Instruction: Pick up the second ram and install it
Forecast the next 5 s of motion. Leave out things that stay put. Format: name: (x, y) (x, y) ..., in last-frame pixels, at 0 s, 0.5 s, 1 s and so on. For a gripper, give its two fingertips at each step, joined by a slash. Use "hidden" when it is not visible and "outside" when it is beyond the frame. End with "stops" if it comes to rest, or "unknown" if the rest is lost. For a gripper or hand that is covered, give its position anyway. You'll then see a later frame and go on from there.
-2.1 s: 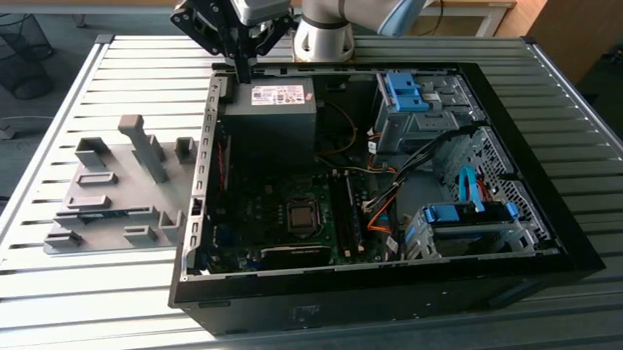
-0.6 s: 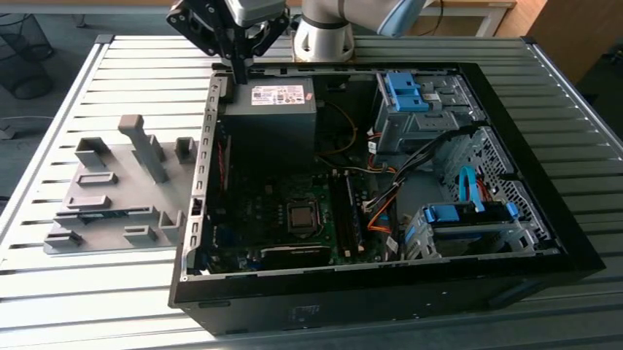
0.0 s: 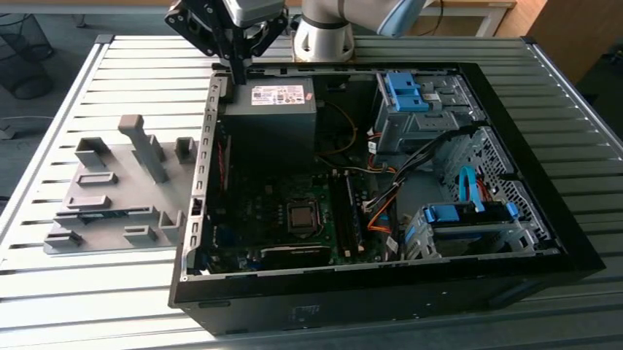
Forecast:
gripper: (241, 88)/(241, 88) (240, 88)/(240, 88) (239, 88)/(239, 88) (238, 89)/(238, 89) (237, 89)/(237, 89) (236, 89)/(236, 89) (232, 90)/(232, 90) (223, 90)/(223, 90) (213, 91)/(213, 91) (205, 96)/(205, 96) (198, 103)/(197, 103)

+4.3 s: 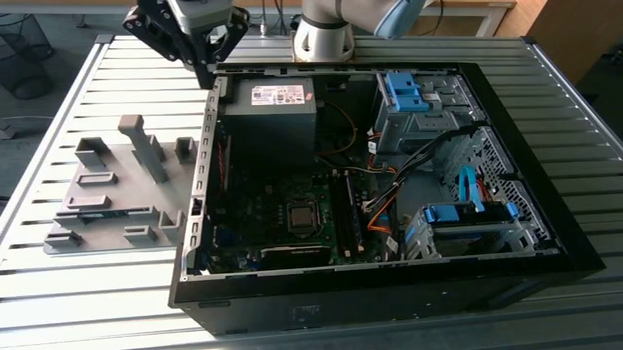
gripper: (207, 94)/(207, 94) (201, 102)/(201, 102) (193, 105)/(193, 105) (187, 106)/(187, 106) (187, 106)/(187, 106) (187, 106)/(187, 106) (185, 106)/(185, 106) (173, 106)/(173, 106) (155, 108)/(155, 108) (145, 113)/(144, 113) (137, 117)/(137, 117)

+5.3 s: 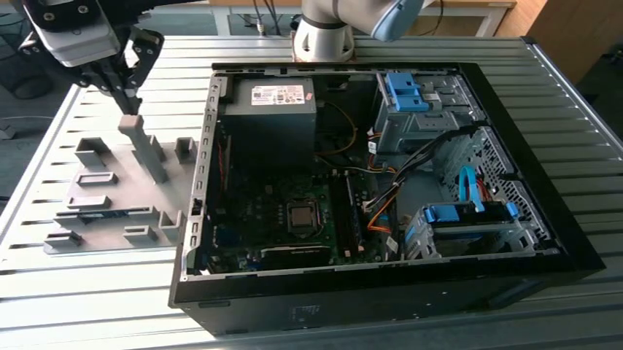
gripper: (134, 118)/(134, 118) (128, 123)/(128, 123) (109, 124)/(109, 124) (90, 129)/(90, 129) (72, 135)/(72, 135) (62, 142)/(62, 142) (55, 146)/(54, 146) stops

